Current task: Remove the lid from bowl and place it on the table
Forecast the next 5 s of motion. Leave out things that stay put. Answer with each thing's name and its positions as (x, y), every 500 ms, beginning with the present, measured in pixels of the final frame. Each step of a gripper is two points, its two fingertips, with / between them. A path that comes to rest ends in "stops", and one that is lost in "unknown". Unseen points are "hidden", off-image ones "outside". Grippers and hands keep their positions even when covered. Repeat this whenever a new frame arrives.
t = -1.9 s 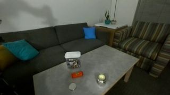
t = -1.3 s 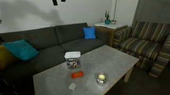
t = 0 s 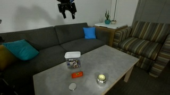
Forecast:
gripper: (74, 19)/(66, 18) (72, 30)/(64, 28) (71, 30)/(63, 29) (68, 39)/(59, 38) (71, 47)/(62, 46) (71, 48)/(62, 47) (71, 47)/(63, 47) (71, 47)/(63, 47) (71, 48)/(62, 47) (73, 52)/(64, 51) (73, 51)/(68, 51)

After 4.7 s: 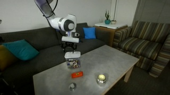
gripper: (73, 53)/(65, 52) (73, 51)/(70, 51) (74, 52)/(74, 52) (74, 54)/(74, 54) (74, 54)/(74, 54) (74, 52)/(74, 52) (73, 53)/(73, 53) (73, 54)/(73, 54) stops

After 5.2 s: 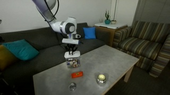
white plastic lid: (72, 55) (72, 55) (72, 55) (72, 55) (72, 55) (72, 54) (72, 54) (72, 51) (68, 51) (61, 55) (55, 62)
gripper: (73, 54)/(70, 54) (74, 52)/(67, 51) (76, 52)/(68, 52) (78, 53)/(70, 53) (77, 52)/(69, 53) (75, 52)/(71, 53) (75, 52)/(71, 52) (75, 49)/(70, 49) (72, 49)/(67, 49) (65, 52)/(60, 52) (59, 58)/(53, 57)

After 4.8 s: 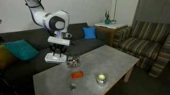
white plastic lid: (56, 58) (53, 67) (50, 78) (56, 78) (62, 78) (65, 77) (67, 76) (68, 76) (69, 74) stops
orange rectangular case: (77, 75) (77, 75) (77, 75) (77, 75) (77, 75) (78, 74) (80, 74) (81, 73) (81, 73) stops
gripper: (61, 56)/(55, 55) (58, 64)/(52, 62) (55, 75)/(50, 74) (60, 76)/(56, 74) (66, 76)/(62, 75) (67, 76)/(64, 74) (70, 75)/(68, 72) (71, 74)/(68, 72) (72, 73)/(69, 71) (72, 71)/(69, 69) (71, 71)/(68, 69)

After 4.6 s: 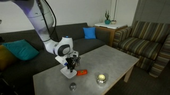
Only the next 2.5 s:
white plastic lid: (69, 73) (68, 73) (68, 74) (68, 76) (69, 77) (69, 77)
gripper: (72, 71)/(69, 69) (71, 71)/(68, 69) (71, 72)/(68, 69) (71, 75)/(66, 71) (75, 73)/(69, 69) (77, 64)/(70, 60)

